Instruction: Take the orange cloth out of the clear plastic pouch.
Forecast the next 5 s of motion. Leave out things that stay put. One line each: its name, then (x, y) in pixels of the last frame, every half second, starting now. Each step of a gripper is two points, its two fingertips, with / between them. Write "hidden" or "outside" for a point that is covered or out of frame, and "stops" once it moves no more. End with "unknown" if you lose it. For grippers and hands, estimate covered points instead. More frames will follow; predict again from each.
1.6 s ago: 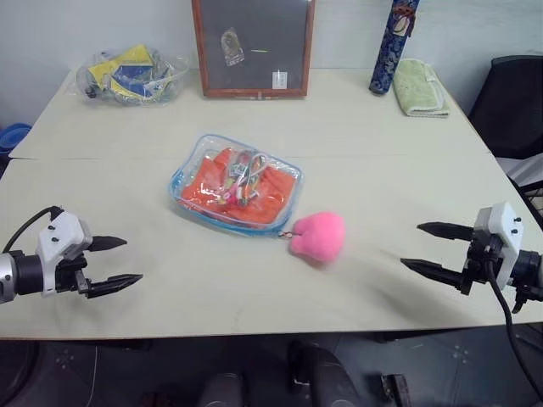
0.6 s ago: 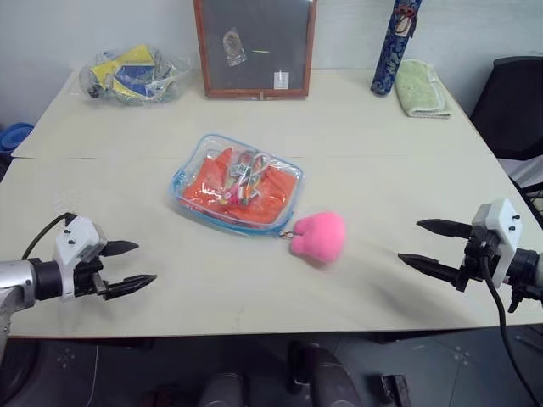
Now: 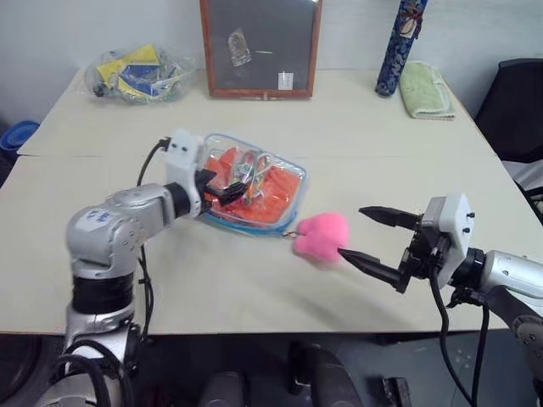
small clear bag of colourful items: (249, 177) (244, 173) (240, 168) (128, 178) (69, 209) (73, 212) hidden hidden (72, 212) (70, 213) (65, 215)
clear plastic pouch with blue trim: (242, 185) (240, 185) (238, 186) (238, 185) (243, 184) (247, 184) (246, 184) (253, 196) (258, 212) (259, 209) (255, 208)
orange cloth: (243, 187) (241, 188) (240, 188) (239, 187) (245, 186) (248, 186) (248, 185) (254, 196) (259, 212) (259, 208) (255, 208)
pink plush zipper charm: (322, 237) (321, 236) (320, 236) (318, 235) (322, 236) (325, 237) (324, 237) (332, 241) (346, 246) (346, 243) (342, 239)
left gripper: (217, 174)/(247, 185) (231, 173)/(247, 187) (244, 171)/(247, 188) (142, 182)/(144, 195) (94, 202)/(98, 215) (140, 168)/(156, 208) (199, 175)/(198, 207) (208, 202)/(211, 222) (221, 231)/(226, 249) (221, 227)/(226, 247) (209, 221)/(216, 249)
right gripper: (358, 209)/(337, 249) (349, 206)/(327, 247) (339, 203)/(316, 245) (326, 204)/(308, 248) (317, 209)/(305, 253) (322, 215)/(309, 258) (330, 218)/(312, 259) (334, 224)/(314, 265) (355, 229)/(330, 262) (380, 231)/(350, 245) (370, 236)/(348, 234)

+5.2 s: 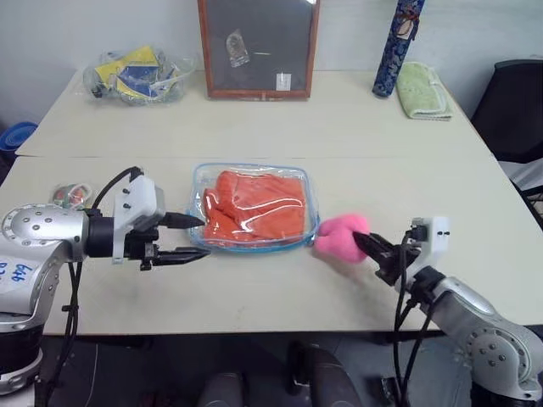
clear plastic pouch with blue trim: (255, 208) (252, 212) (250, 211) (249, 210) (248, 209) (248, 208) (245, 206) (256, 205) (278, 211) (284, 217) (285, 219)
orange cloth: (255, 208) (253, 212) (252, 210) (251, 209) (251, 209) (251, 208) (248, 206) (259, 205) (279, 213) (286, 219) (286, 220)
pink plush zipper charm: (342, 237) (316, 262) (300, 266) (298, 265) (297, 265) (296, 266) (296, 265) (263, 253) (195, 232) (173, 231) (182, 236)
left gripper: (205, 223)/(211, 252) (237, 224)/(240, 253) (265, 230)/(266, 260) (292, 245)/(290, 274) (290, 251)/(288, 273) (282, 254)/(281, 268) (281, 254)/(281, 266) (248, 247)/(251, 254) (181, 228)/(184, 232) (156, 223)/(164, 231) (182, 224)/(188, 241)
right gripper: (367, 233)/(352, 232) (330, 252)/(326, 259) (304, 263)/(309, 273) (299, 265)/(307, 274) (315, 239)/(321, 265) (319, 215)/(326, 254) (292, 226)/(300, 245) (303, 239)/(307, 245) (333, 247)/(337, 252) (347, 252)/(351, 263) (347, 248)/(346, 273)

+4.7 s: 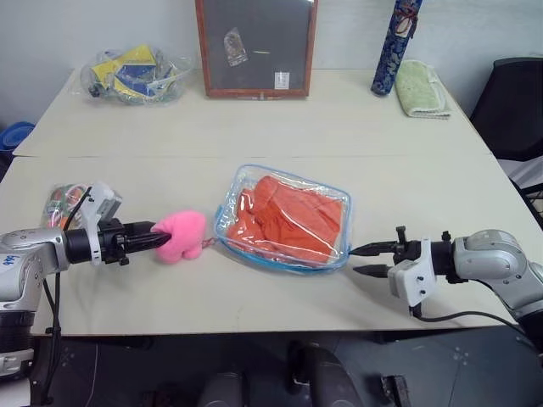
small clear bag of colourful items: (63, 216) (67, 214) (70, 212) stops
clear plastic pouch with blue trim: (283, 219) (286, 219) (288, 219) (300, 214) (313, 208) (327, 206) (325, 212) (326, 215) (326, 215) (327, 213) (331, 206)
orange cloth: (285, 220) (287, 220) (289, 220) (301, 215) (313, 208) (326, 207) (323, 212) (323, 214) (323, 215) (325, 213) (328, 209)
pink plush zipper charm: (180, 236) (183, 237) (187, 237) (204, 240) (224, 244) (242, 247) (241, 247) (237, 237) (237, 234) (240, 236) (250, 239)
left gripper: (161, 226)/(172, 236) (195, 223)/(198, 245) (229, 220)/(223, 254) (246, 222)/(241, 246) (268, 225)/(268, 239) (286, 230)/(290, 236) (280, 237)/(279, 249) (264, 229)/(261, 254) (271, 228)/(268, 256) (281, 228)/(279, 248) (287, 225)/(289, 231)
right gripper: (348, 253)/(352, 269) (346, 244)/(343, 275) (344, 236)/(333, 282) (342, 240)/(331, 279) (339, 245)/(329, 274) (334, 242)/(327, 256) (332, 252)/(325, 268) (336, 256)/(329, 274) (338, 257)/(331, 275) (338, 255)/(330, 272) (338, 246)/(329, 262)

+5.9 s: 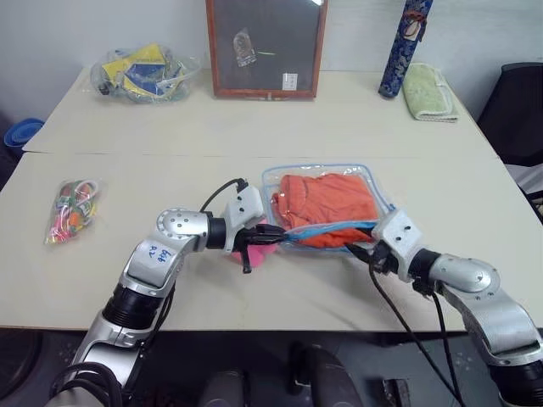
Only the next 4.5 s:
clear plastic pouch with blue trim: (327, 208) (324, 206) (320, 205) (318, 205) (317, 202) (324, 205) (330, 208) (321, 197) (326, 212) (326, 217)
orange cloth: (326, 209) (322, 207) (318, 207) (317, 206) (318, 210) (336, 245) (354, 280) (400, 278) (441, 235) (447, 229)
pink plush zipper charm: (254, 242) (253, 243) (252, 243) (252, 243) (251, 242) (248, 236) (244, 229) (237, 226) (240, 245) (238, 246)
left gripper: (286, 231)/(289, 237) (286, 232)/(289, 238) (285, 233)/(289, 239) (285, 234)/(288, 240) (284, 232)/(287, 237) (279, 220)/(282, 225) (274, 208)/(277, 212) (263, 201)/(267, 205) (273, 232)/(276, 240) (243, 212)/(249, 242)
right gripper: (355, 227)/(344, 243) (348, 232)/(336, 245) (334, 232)/(322, 246) (318, 226)/(307, 243) (322, 222)/(317, 235) (343, 253)/(342, 262) (365, 284)/(367, 290) (412, 282)/(416, 287) (449, 251)/(445, 261) (497, 261)/(464, 275)

